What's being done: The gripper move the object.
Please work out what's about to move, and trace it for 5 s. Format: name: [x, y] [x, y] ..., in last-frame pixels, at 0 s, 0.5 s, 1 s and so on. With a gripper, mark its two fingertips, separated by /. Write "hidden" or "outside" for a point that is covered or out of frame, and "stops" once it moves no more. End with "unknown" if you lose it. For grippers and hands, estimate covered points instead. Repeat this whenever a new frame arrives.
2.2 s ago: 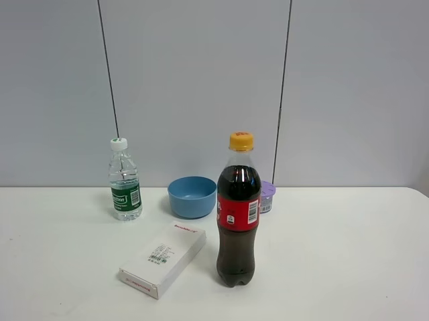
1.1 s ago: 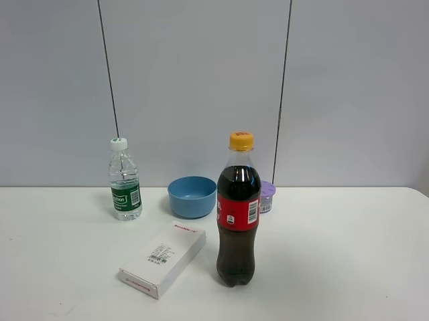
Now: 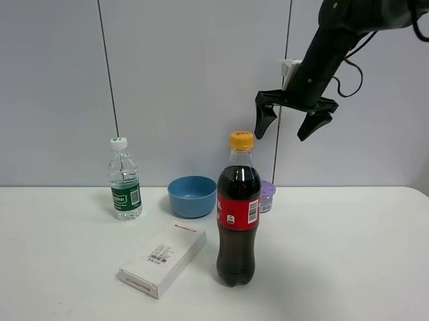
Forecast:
small round container with purple lid: [260, 197] [260, 197] [260, 197] [260, 197] [260, 197] [260, 198] [234, 157] [169, 52] [129, 65] [106, 144] [82, 223]
black robot gripper: [258, 139]/[302, 140] [255, 172]/[291, 174] [248, 180]/[277, 182] [246, 185]/[274, 187] [246, 190]/[274, 193] [246, 195]/[274, 198] [216, 157]/[251, 161] [140, 52]/[192, 59] [101, 71]/[154, 70] [82, 158]/[128, 145] [64, 246]/[103, 221]

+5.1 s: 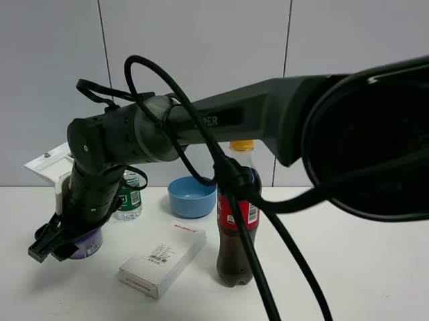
small round container with purple lid: [78, 236] [85, 241] [86, 246] [88, 252] [88, 256] stops
black robot gripper: [61, 260]/[99, 233] [68, 266]/[106, 238] [69, 271]/[107, 242] [56, 228]/[100, 198] [44, 188]/[93, 158] outside outside outside outside outside outside

